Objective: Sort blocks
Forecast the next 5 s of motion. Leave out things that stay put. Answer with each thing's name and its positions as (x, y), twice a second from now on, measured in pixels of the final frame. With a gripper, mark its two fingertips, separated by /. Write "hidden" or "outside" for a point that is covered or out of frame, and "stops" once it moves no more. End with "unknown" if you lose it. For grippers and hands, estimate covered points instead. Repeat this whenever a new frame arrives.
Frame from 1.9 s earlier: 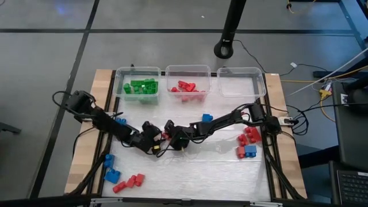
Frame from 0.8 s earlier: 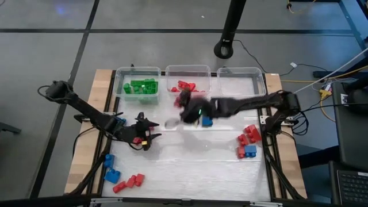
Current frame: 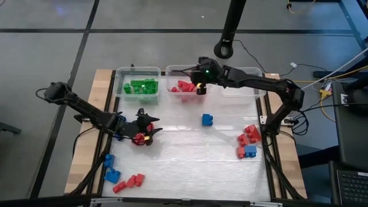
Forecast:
red block: (149, 127) (149, 127) (149, 127) (149, 127) (151, 124) (165, 100) (173, 89) (176, 85) stops
robot's left gripper: (160, 120)/(162, 128) (158, 120)/(161, 127) (149, 119)/(151, 127) (147, 123)/(149, 130) (150, 122)/(151, 126) (165, 100)/(167, 104) (174, 75)/(176, 79) (171, 74)/(176, 81) (161, 117)/(161, 126) (149, 131)/(149, 139) (148, 133)/(148, 141)
robot's right gripper: (191, 78)/(192, 70) (206, 111)/(204, 101) (204, 153)/(203, 143) (201, 156)/(200, 147) (200, 154)/(200, 145) (201, 148)/(201, 140) stops

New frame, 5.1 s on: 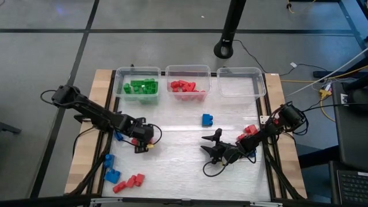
red block: (147, 140) (147, 140) (160, 137) (176, 96) (178, 71) (178, 81) (179, 85) stops
robot's left gripper: (148, 134)/(148, 142) (149, 136)/(149, 142) (163, 133)/(163, 139) (182, 92)/(184, 98) (177, 68)/(181, 73) (175, 70)/(181, 78) (161, 100)/(165, 110) (139, 122)/(146, 129) (136, 132)/(143, 138) (135, 136)/(142, 141) (137, 137)/(140, 140)

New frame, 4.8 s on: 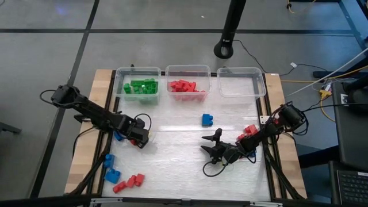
red block: (135, 140) hidden (175, 87) (179, 85) (183, 84) stops
red block: (243, 140) (243, 140) (243, 140) (243, 140) (243, 140) (243, 140) hidden (242, 139) (242, 139) (241, 139) (229, 131)
robot's left gripper: (135, 136)/(140, 140) (150, 131)/(153, 135) (175, 95)/(178, 100) (176, 74)/(180, 81) (173, 90)/(177, 99) (168, 122)/(169, 132) (166, 125)/(167, 134) stops
robot's right gripper: (201, 146)/(202, 138) (201, 145)/(202, 137) (201, 145)/(202, 137) (201, 145)/(202, 137) (200, 146)/(202, 137) (206, 147)/(205, 138) (232, 145)/(231, 134) (243, 146)/(248, 139) (238, 145)/(243, 139) (239, 141)/(242, 137) (230, 139)/(233, 133)

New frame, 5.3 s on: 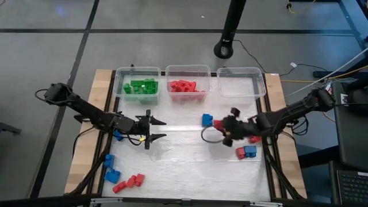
red block: (219, 124) (206, 91) (202, 76) (199, 85) stops
large red block: (252, 133) (252, 133) (252, 133) (252, 133) (252, 133) (252, 133) (252, 133) (253, 134) (236, 134) (224, 135) (223, 134)
robot's right gripper: (217, 129)/(219, 122) (202, 94)/(205, 88) (198, 78)/(202, 71) (199, 85)/(204, 72) (225, 118)/(225, 105) (237, 135)/(240, 123) (246, 139)/(248, 128) (252, 141)/(253, 130) (233, 137)/(232, 127) (220, 136)/(220, 125) (221, 135)/(224, 124)

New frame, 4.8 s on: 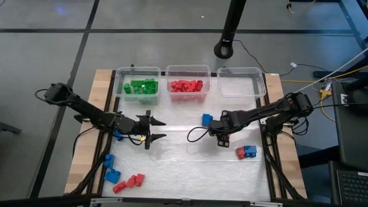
large red block: (223, 134) hidden (219, 133) (217, 132) hidden hidden hidden hidden (193, 81) stops
robot's right gripper: (220, 136)/(221, 125) (217, 136)/(220, 126) (216, 136)/(219, 126) (216, 137)/(218, 126) (215, 135)/(217, 123) (214, 137)/(216, 126) (213, 135)/(214, 126) (200, 113)/(200, 102) (192, 88)/(194, 76) (197, 95)/(198, 80) (223, 138)/(220, 123)

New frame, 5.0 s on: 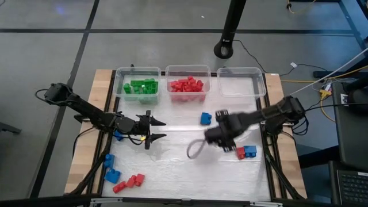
red block: (240, 153) hidden hidden hidden hidden hidden (197, 102) (195, 85) hidden (187, 87) (187, 87)
robot's right gripper: (223, 138)/(220, 123) (241, 162)/(236, 147) (243, 160)/(240, 146) (242, 159)/(239, 145) (241, 157)/(239, 146) (231, 154)/(228, 144) (205, 115)/(202, 105) (192, 85)/(193, 73) (193, 85)/(193, 72) (192, 88)/(192, 73) (203, 120)/(200, 106)

